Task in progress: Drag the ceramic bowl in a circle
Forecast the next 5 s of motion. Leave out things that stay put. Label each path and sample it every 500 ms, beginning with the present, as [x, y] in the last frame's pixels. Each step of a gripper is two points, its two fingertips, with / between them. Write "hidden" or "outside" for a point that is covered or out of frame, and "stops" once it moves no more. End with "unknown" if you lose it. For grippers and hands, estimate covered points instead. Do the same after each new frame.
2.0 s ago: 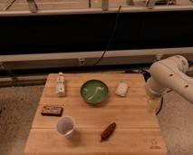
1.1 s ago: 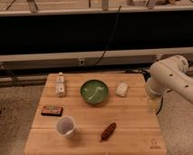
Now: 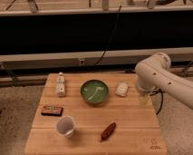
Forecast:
robot's right gripper: [142, 107]/[134, 86] [138, 104]/[129, 84] [133, 101]/[123, 82] [127, 100]/[115, 83] [124, 100]/[111, 84] [122, 100]/[107, 86] [120, 101]/[105, 88] [119, 101]/[103, 89] [118, 101]/[101, 91] [117, 101]/[100, 92] [116, 102]/[100, 93]

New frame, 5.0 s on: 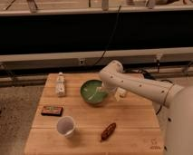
robot's right gripper: [116, 102]/[100, 93] [116, 102]/[99, 93] [115, 102]/[99, 93] [115, 102]/[99, 94] [115, 102]/[98, 94] [114, 102]/[98, 94] [114, 102]/[98, 94] [114, 102]/[98, 94] [112, 102]/[100, 96] [110, 101]/[103, 97] [107, 99]/[106, 98]

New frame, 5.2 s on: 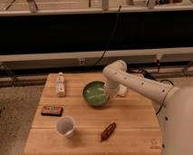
green ceramic bowl: [96, 94] [96, 96] [90, 98] [92, 98] [92, 98] [90, 98] [90, 98] [90, 98] [90, 97] [90, 96] [91, 95]
robot's right gripper: [110, 100]/[108, 100] [109, 103]/[107, 103] [103, 104]/[102, 104] [107, 104]/[106, 103] [106, 104]/[105, 103] [104, 103]/[103, 103] [105, 103]/[103, 103] [102, 102]/[101, 102] [104, 102]/[103, 101] [103, 100]/[102, 100] [105, 99]/[103, 99]

